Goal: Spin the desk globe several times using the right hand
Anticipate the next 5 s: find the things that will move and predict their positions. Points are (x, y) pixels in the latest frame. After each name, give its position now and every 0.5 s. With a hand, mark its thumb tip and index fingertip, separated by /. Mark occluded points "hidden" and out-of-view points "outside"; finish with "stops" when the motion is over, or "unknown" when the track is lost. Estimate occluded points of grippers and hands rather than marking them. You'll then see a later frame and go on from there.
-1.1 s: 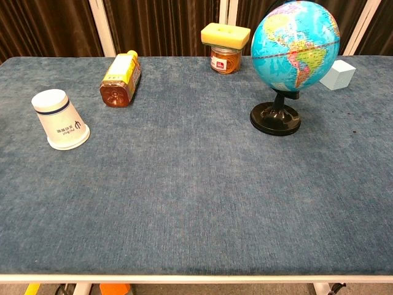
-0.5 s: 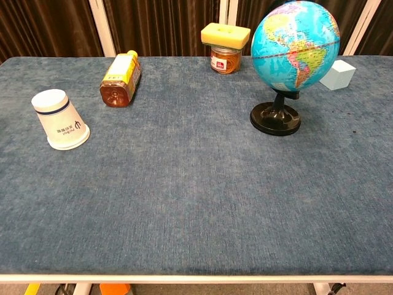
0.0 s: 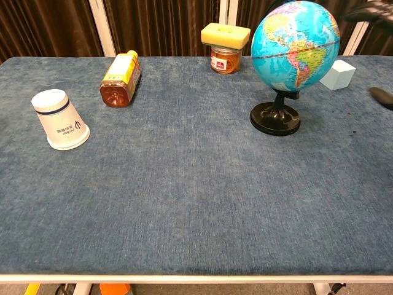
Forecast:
right robot hand: (370, 90)/(341, 18) (353, 91)/(327, 27) (372, 86)/(351, 25) (370, 77)/(347, 8) (341, 95)/(309, 25) (352, 96)/(325, 35) (386, 96)/(370, 42) (391, 92)/(378, 28) (362, 88)/(335, 20) (346, 95)/(318, 32) (365, 98)/(341, 33)

